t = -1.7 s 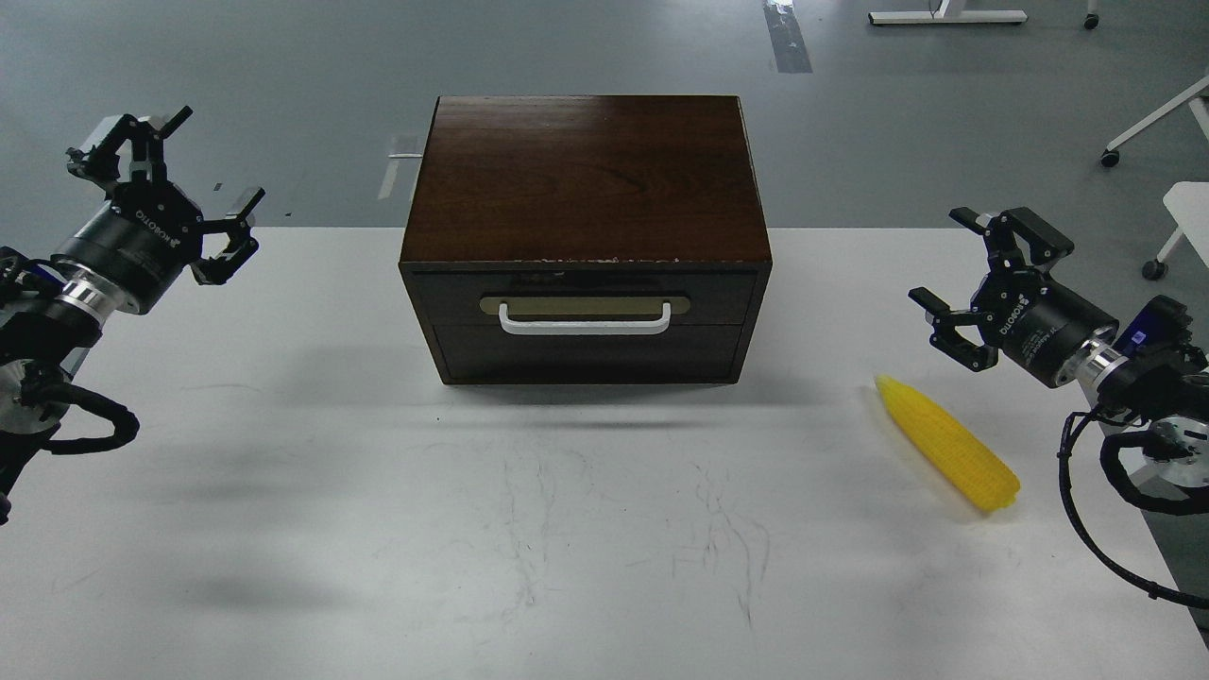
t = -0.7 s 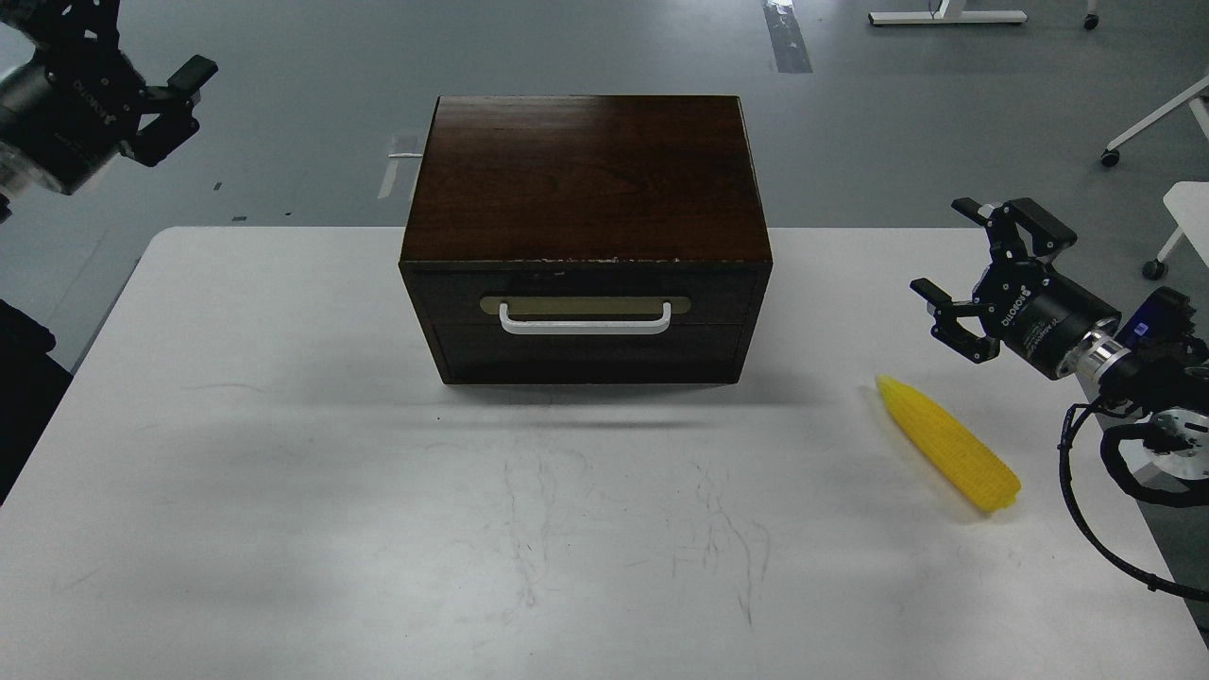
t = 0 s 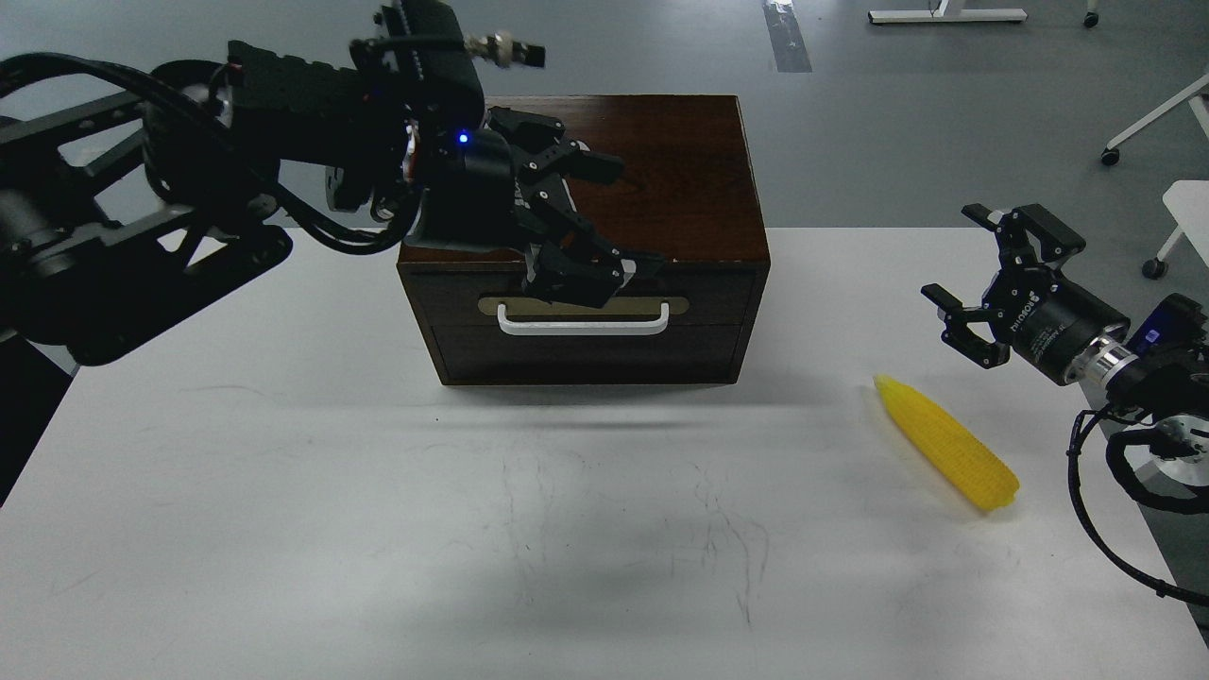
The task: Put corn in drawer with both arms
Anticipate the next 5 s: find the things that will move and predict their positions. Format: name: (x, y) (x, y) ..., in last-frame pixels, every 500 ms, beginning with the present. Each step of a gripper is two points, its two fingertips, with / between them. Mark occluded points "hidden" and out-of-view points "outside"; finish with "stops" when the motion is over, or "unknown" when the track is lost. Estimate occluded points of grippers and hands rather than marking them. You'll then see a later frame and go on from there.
wooden drawer with white handle: (586, 302) (586, 302) (586, 302) (586, 302) (586, 305) (586, 317) (590, 339) (595, 348) (593, 347) (585, 346) (578, 348)
robot's left gripper: (659, 255)/(621, 170) (611, 366)/(599, 280) (599, 389)/(590, 305) (589, 394)/(579, 312) (588, 416)/(581, 335) (585, 469)/(586, 384) (589, 532)/(602, 438) (591, 547)/(607, 452) (589, 534)/(603, 439) (551, 525)/(573, 432) (532, 531)/(562, 440)

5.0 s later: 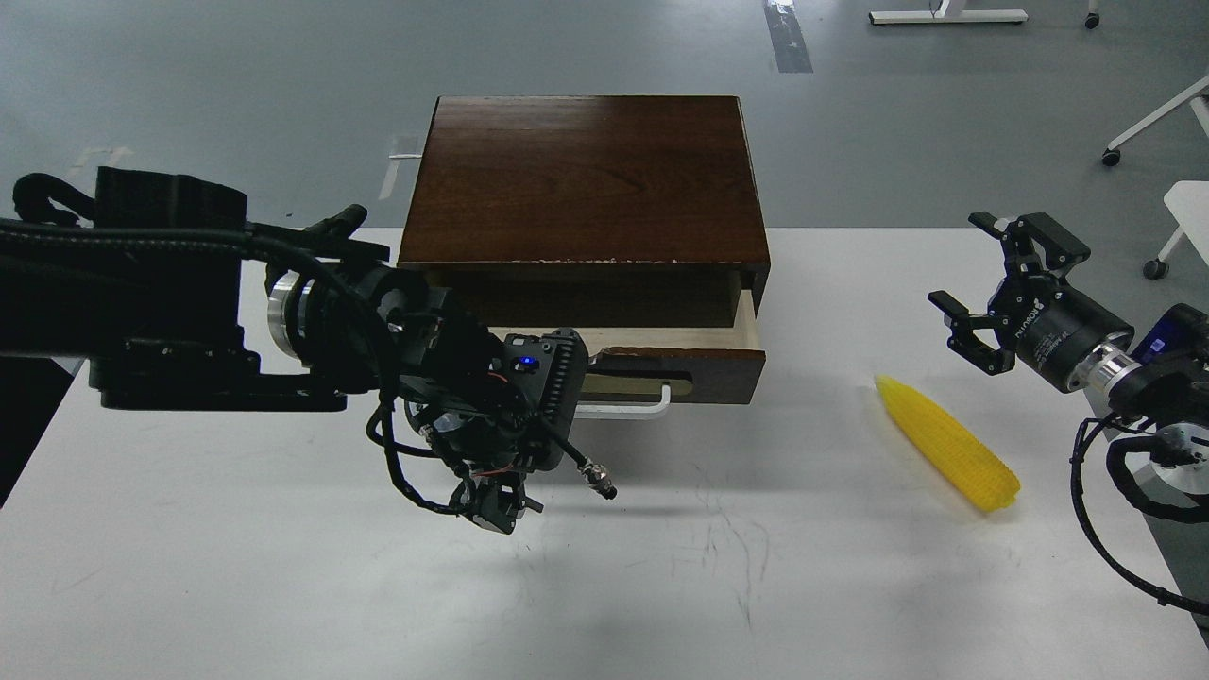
robot's left gripper: (532, 531)/(562, 440) (521, 535)/(559, 445) (529, 537)/(573, 448) (538, 535)/(583, 447) (540, 526)/(585, 439) (562, 510)/(608, 424) (557, 477)/(605, 389) (642, 425)/(632, 318) outside/(534, 62) (307, 61)/(345, 160) (282, 69)/(347, 155)
robot's right gripper: (980, 219)/(939, 292) (982, 219)/(942, 291) (986, 219)/(945, 292) (990, 219)/(949, 292) (991, 221)/(950, 293) (992, 228)/(951, 300) (998, 227)/(958, 299) (1001, 226)/(960, 298) (999, 227)/(959, 299) (993, 231)/(955, 304) (1015, 307)/(1038, 361)

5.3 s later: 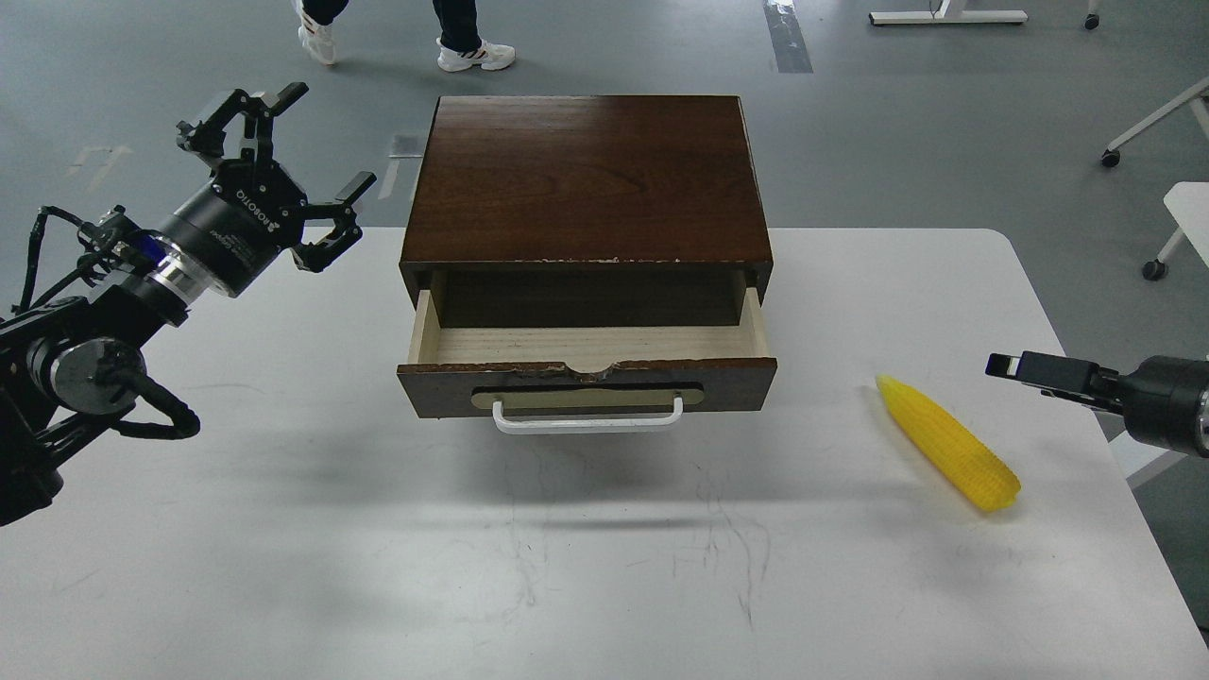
yellow corn cob: (948, 444) (948, 444) (948, 444) (948, 444) (832, 382) (675, 303) (546, 252) (591, 302) (590, 327) stops
robot's left gripper: (292, 79)/(360, 161) (292, 67)/(363, 148) (282, 55)/(357, 137) (280, 52)/(356, 134) (274, 46)/(351, 129) (268, 42)/(346, 125) (267, 41)/(345, 124) (250, 38)/(329, 122) (249, 40)/(329, 123) (239, 30)/(321, 114) (229, 26)/(311, 111)
robot's right gripper: (995, 368)/(1045, 388) (955, 408)/(1012, 408) (928, 435)/(983, 426) (940, 452)/(953, 449) (909, 321)/(920, 316) (664, 183)/(674, 172) (574, 267)/(579, 252) (617, 329)/(627, 288) (623, 343)/(637, 285) (604, 329)/(621, 268) (504, 132)/(567, 107)

